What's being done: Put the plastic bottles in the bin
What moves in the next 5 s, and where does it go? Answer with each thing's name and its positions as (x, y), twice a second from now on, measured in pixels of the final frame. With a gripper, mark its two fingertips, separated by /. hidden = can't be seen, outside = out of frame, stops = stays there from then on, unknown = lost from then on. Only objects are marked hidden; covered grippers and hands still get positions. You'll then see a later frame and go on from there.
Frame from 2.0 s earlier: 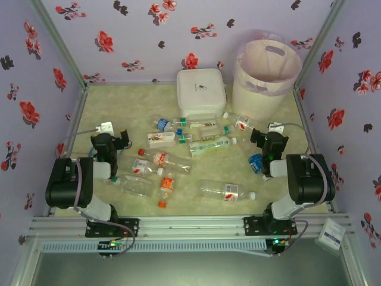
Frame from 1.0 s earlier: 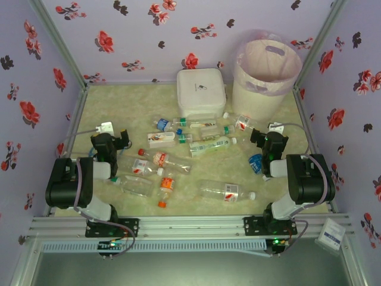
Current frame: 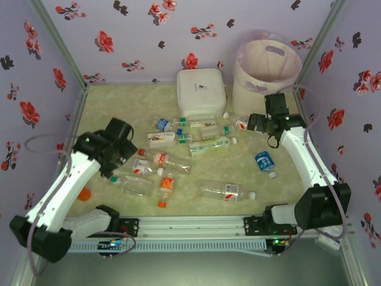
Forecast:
clear bottle with green neck and white label: (131, 185) (131, 185) (136, 175) (160, 128) (184, 108) (197, 107) (212, 98) (265, 60) hidden hidden hidden
robot's left gripper: (112, 166)/(128, 150) (130, 193)/(142, 176) (137, 190)/(146, 176) (150, 139)/(162, 129) (189, 119)/(197, 119) (195, 117)/(201, 119) (185, 108)/(199, 111) (149, 129)/(168, 120) (137, 154)/(154, 140) (139, 165)/(155, 151) (141, 174)/(156, 159)
robot's right gripper: (250, 131)/(272, 135) (243, 132)/(265, 134) (243, 130)/(264, 131) (231, 115)/(248, 120) (202, 97)/(211, 103) (188, 93)/(197, 99) (204, 84)/(208, 86) (270, 37)/(278, 39) (264, 52)/(273, 50) (257, 76)/(264, 74) (252, 77)/(272, 76)

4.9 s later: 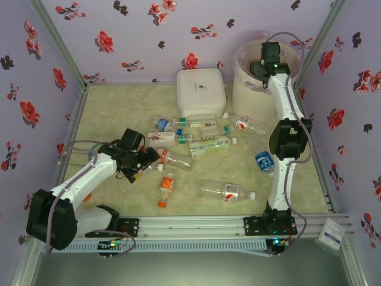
white-capped bottle with red and white label: (136, 164) (136, 164) (135, 164) (149, 143) (162, 122) (178, 112) (192, 116) (211, 107) (253, 76) (282, 54) (276, 56)
robot's left gripper: (140, 174)/(156, 158) (142, 171)/(155, 155) (142, 174)/(151, 159) (138, 168)/(145, 156) (158, 119)/(167, 113) (184, 124)/(192, 124) (194, 127)/(200, 129) (196, 126)/(203, 129) (170, 120)/(185, 117) (156, 126)/(173, 117) (155, 128)/(172, 118)
robot's right gripper: (253, 76)/(270, 76) (254, 69)/(276, 68) (251, 70)/(274, 71) (245, 86)/(266, 89) (230, 98)/(244, 103) (199, 106)/(209, 110) (187, 105)/(197, 111) (192, 104)/(197, 107) (250, 56)/(258, 59) (276, 44)/(288, 44) (270, 39)/(282, 36)

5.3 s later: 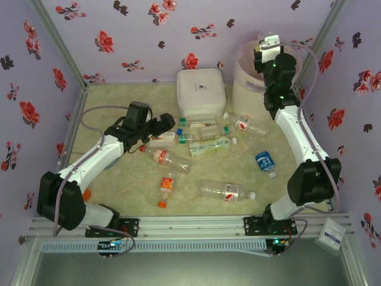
red-capped bottle with red label: (167, 159) (167, 159) (167, 159) (167, 158) (168, 154) (169, 151) (171, 139) (174, 114) (189, 116) (192, 117) (192, 116)
clear bottle with green neck and white label: (168, 139) (168, 139) (168, 139) (169, 139) (172, 139) stops
white-capped bottle with pale green label: (211, 145) (211, 145) (211, 145) (212, 146) (213, 148) (215, 151) (216, 153) stops
robot's left gripper: (156, 131)/(172, 121) (155, 133)/(171, 123) (152, 137)/(169, 127) (158, 149)/(177, 140) (160, 162)/(177, 150) (165, 163)/(178, 153) (169, 145)/(178, 139) (172, 116)/(182, 116) (187, 117)/(193, 121) (190, 118)/(196, 123) (191, 117)/(197, 121)
robot's right gripper: (255, 53)/(267, 48) (248, 67)/(258, 63) (246, 70)/(267, 64) (255, 52)/(279, 48) (249, 70)/(273, 68) (245, 93)/(268, 93) (245, 101)/(267, 102) (214, 100)/(226, 103) (193, 90)/(201, 95) (193, 91)/(197, 93) (194, 88)/(202, 91)

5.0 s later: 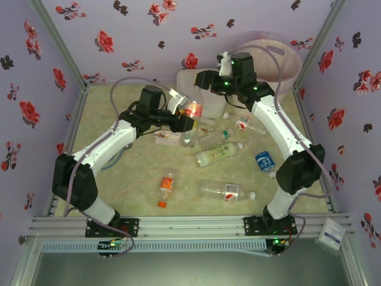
red-capped bottle with red label: (192, 116) (219, 92) (246, 68) (265, 51) (252, 61) (254, 73) (256, 74) (259, 75) (261, 76) (263, 77) (266, 78)
small bottle with orange cap and label: (167, 188) (167, 188) (167, 188) (167, 188) (167, 188) (167, 188) (167, 188) (170, 187) (177, 186) (179, 166) (184, 132)
robot's left gripper: (191, 117)/(197, 121) (190, 119)/(196, 124) (186, 114)/(199, 122) (185, 114)/(198, 120) (182, 115)/(197, 120) (178, 120)/(194, 125) (171, 130)/(188, 136) (166, 166)/(185, 172) (161, 187)/(180, 192) (169, 179)/(177, 182) (171, 130)/(180, 131)
robot's right gripper: (194, 88)/(202, 91) (193, 91)/(197, 93) (226, 59)/(230, 60) (293, 8)/(298, 10) (248, 32)/(253, 31) (245, 54)/(250, 53) (244, 53)/(261, 55) (242, 63)/(263, 68) (236, 94)/(255, 101) (234, 96)/(251, 104) (213, 113)/(222, 120)

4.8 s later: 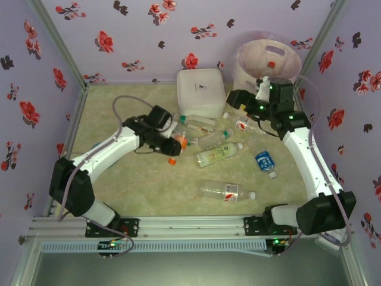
small bottle with orange cap and label: (179, 144) (192, 114) (195, 116) (228, 86) (269, 63) (274, 66) hidden hidden hidden hidden hidden
robot's left gripper: (170, 149)/(178, 151) (183, 120)/(190, 121) (186, 121)/(192, 122) (176, 114)/(192, 115) (163, 111)/(181, 110) (161, 113)/(179, 110) (153, 114)/(173, 109) (147, 118)/(166, 111) (157, 122)/(174, 117) (161, 124)/(176, 120) (161, 120)/(168, 118)
robot's right gripper: (224, 105)/(237, 113) (198, 110)/(205, 117) (195, 105)/(200, 111) (219, 81)/(227, 86) (271, 43)/(286, 45) (264, 60)/(278, 58) (258, 68)/(278, 66) (261, 72)/(285, 72) (252, 93)/(274, 95) (252, 104)/(273, 108) (250, 109)/(270, 114)

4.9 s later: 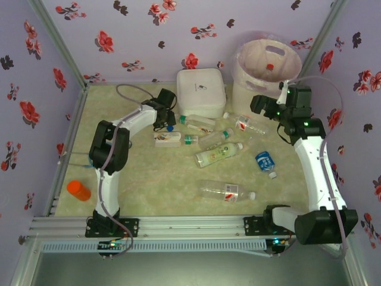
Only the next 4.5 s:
small blue-capped Pepsi bottle: (165, 116) (161, 116) (161, 116) (161, 116) (161, 114) (172, 110) (183, 109) (185, 108) (197, 99) (215, 86)
robot's left gripper: (162, 122)/(171, 120) (155, 110)/(160, 109) (149, 117)/(169, 113) (154, 122)/(170, 118) (155, 119)/(163, 118) (164, 113)/(172, 113) (179, 117)/(185, 119) (181, 116)/(187, 118) (185, 113)/(191, 115) (185, 107)/(199, 114)
robot's right gripper: (251, 109)/(271, 114) (232, 109)/(250, 113) (199, 108)/(215, 113) (216, 110)/(234, 115) (217, 113)/(235, 118) (200, 99)/(210, 105) (182, 93)/(192, 100) (185, 102)/(198, 108) (187, 101)/(196, 106) (212, 83)/(220, 87)

